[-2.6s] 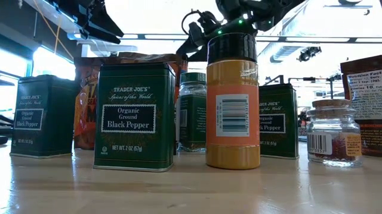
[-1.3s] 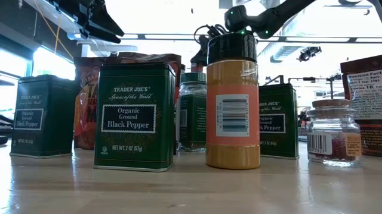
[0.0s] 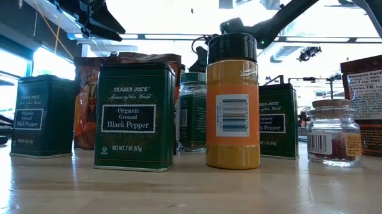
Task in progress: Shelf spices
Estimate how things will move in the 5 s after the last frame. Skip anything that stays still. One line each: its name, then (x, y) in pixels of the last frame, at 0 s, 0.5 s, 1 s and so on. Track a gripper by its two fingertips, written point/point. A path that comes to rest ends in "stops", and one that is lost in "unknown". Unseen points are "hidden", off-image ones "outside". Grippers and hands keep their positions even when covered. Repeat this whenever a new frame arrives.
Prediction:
robot's left gripper: (123, 39)/(126, 33) (123, 39)/(126, 32) (124, 39)/(126, 32) (123, 39)/(127, 32) (129, 39)/(132, 32) (132, 42)/(134, 36) (134, 40)/(137, 33) stops
robot's right gripper: (189, 69)/(196, 72) (188, 68)/(195, 71) (188, 60)/(196, 62) (203, 29)/(210, 32) outside/(207, 13) (233, 31)/(234, 43) (237, 64)/(237, 78) (226, 77)/(226, 89) (227, 84)/(227, 94) (221, 42)/(221, 55) (213, 22)/(216, 28)

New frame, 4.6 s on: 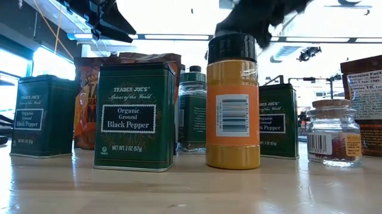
robot's right gripper: (219, 25)/(221, 39) (212, 27)/(216, 33) (204, 54)/(209, 58) (206, 65)/(211, 68) (205, 69)/(210, 73) (205, 69)/(210, 72) (204, 68)/(209, 71) (208, 46)/(213, 50) (221, 9)/(221, 16) (235, 12)/(226, 30) (246, 6)/(236, 28)

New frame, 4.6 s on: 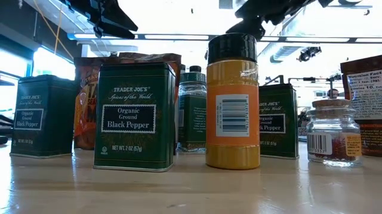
glass spice jar with green lid: (193, 112) (193, 112) (193, 112) (193, 112) (193, 112) (193, 112) (193, 112) (194, 103) (211, 54) (275, 9) (324, 53)
robot's left gripper: (136, 36)/(139, 29) (137, 35)/(139, 27) (137, 31)/(138, 21) (135, 26)/(135, 15) (134, 24)/(135, 15) (140, 32)/(141, 24) (145, 33)/(146, 26) (146, 31)/(147, 24) (146, 29)/(147, 21) (140, 9)/outside outside
robot's right gripper: (236, 13)/(227, 31) (245, 7)/(235, 29) (221, 18)/(212, 33) (220, 43)/(208, 52) (221, 46)/(210, 56) (211, 27)/(191, 41) (196, 66)/(178, 74) (193, 84)/(181, 88) (200, 12)/(192, 25) outside outside

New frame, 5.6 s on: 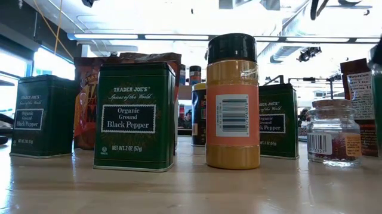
glass spice jar with green lid: (381, 106) hidden hidden hidden (381, 103) (381, 103) (381, 103) (381, 103) (381, 103) (379, 93) (346, 43)
robot's right gripper: outside outside outside outside outside outside outside/(379, 17) outside/(376, 43) outside/(366, 58) outside/(372, 64) outside/(322, 14)

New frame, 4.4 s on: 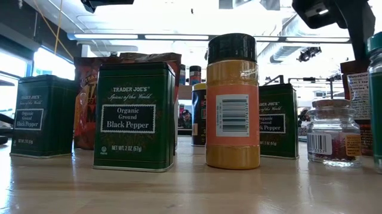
glass spice jar with green lid: (381, 103) (365, 53) (267, 3) hidden hidden hidden hidden hidden hidden hidden hidden
robot's left gripper: outside outside outside outside (145, 17)/(148, 14) (148, 23)/(152, 20) (149, 23)/(152, 19) (149, 23)/(152, 19) (148, 24)/(152, 20) (146, 28)/(149, 26) (144, 31)/(147, 29)
robot's right gripper: outside/(372, 63) outside/(340, 37) outside (237, 33)/(239, 37) (231, 64)/(233, 66) (229, 70)/(230, 72) (227, 70)/(227, 71) (224, 66)/(224, 68) (229, 36)/(228, 39) outside/(225, 4) (231, 8)/(230, 24)

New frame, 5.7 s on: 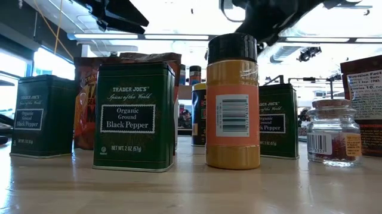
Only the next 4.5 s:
orange taco seasoning packet: (106, 103) (106, 103) (106, 103) (106, 103) (106, 103) (106, 103) (108, 104) (108, 105) (104, 115) (103, 143)
robot's left gripper: (147, 31)/(150, 24) (182, 44)/(188, 35) (195, 57)/(203, 49) (173, 58)/(174, 53) (131, 64)/(136, 54) (121, 86)/(129, 75) (122, 105)/(128, 98) (123, 110)/(126, 108) (114, 89)/(108, 93) (120, 93)/(108, 103)
robot's right gripper: (220, 52)/(218, 61) (219, 38)/(218, 48) (233, 29)/(231, 41) (234, 37)/(231, 47) (229, 49)/(227, 56) (225, 54)/(225, 59) (225, 52)/(225, 59) (225, 51)/(225, 59) (222, 42)/(220, 53) (208, 33)/(205, 45)

